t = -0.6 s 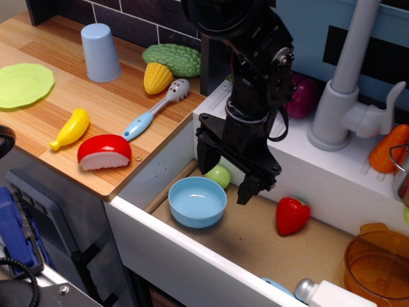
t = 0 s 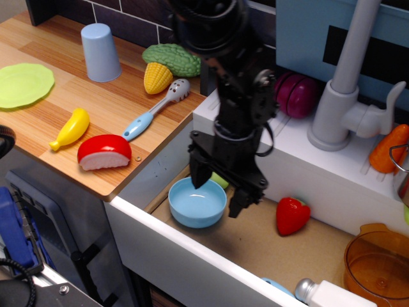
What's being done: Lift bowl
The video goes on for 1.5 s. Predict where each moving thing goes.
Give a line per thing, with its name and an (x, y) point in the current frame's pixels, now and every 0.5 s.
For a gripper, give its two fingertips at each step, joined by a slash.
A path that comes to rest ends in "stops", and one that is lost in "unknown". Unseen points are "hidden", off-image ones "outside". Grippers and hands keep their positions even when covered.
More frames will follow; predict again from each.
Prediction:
light blue bowl: (197, 202) (197, 202) (193, 204) (183, 208)
black robot gripper: (196, 188)/(233, 217) (191, 210)/(222, 236) (194, 218)/(212, 238) (196, 219)/(204, 231)

